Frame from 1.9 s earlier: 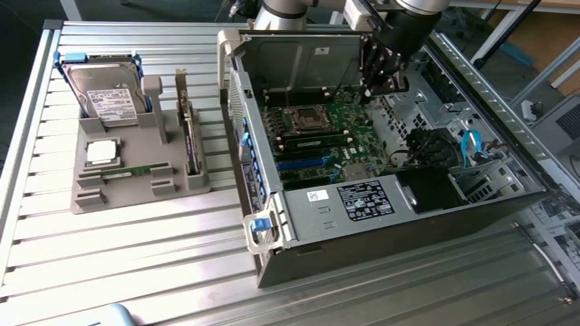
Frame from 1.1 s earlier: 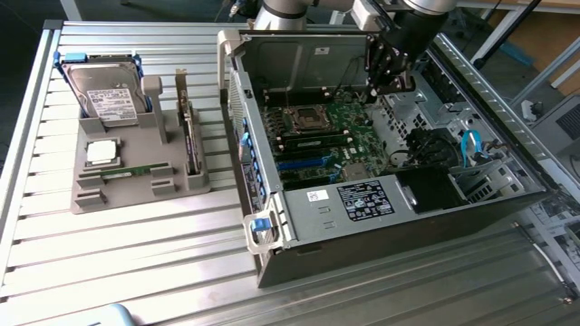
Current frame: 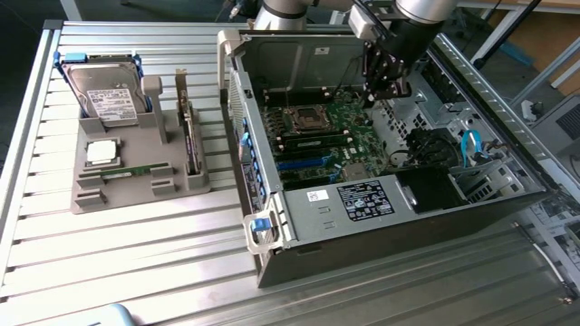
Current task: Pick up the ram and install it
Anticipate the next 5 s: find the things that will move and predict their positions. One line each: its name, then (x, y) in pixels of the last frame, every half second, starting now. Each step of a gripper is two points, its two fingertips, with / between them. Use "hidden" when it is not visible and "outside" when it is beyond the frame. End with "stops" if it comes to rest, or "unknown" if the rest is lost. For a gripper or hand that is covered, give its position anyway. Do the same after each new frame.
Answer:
gripper: (366, 104)/(367, 104) (365, 107)/(365, 107) (363, 110)/(363, 111) (362, 113)/(362, 113) (361, 115)/(361, 115) (360, 117)/(360, 117) (359, 119)/(359, 119) (358, 121)/(358, 122) (357, 124)/(357, 124) stops

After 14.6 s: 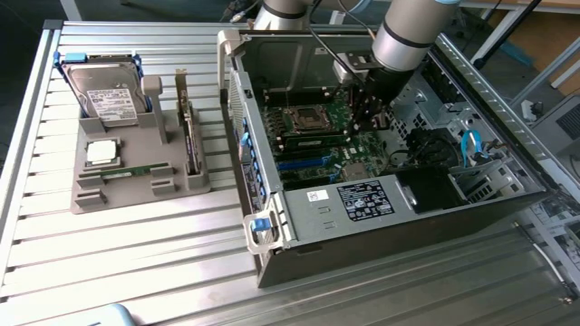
gripper: (353, 133)/(353, 133) (354, 130)/(354, 130) (356, 127)/(356, 127) (356, 126)/(356, 127) (356, 126)/(356, 127) (352, 127)/(352, 127) (342, 128)/(342, 128) (334, 129)/(334, 129) (327, 129)/(327, 130) (319, 130)/(319, 130) (312, 131)/(312, 131)

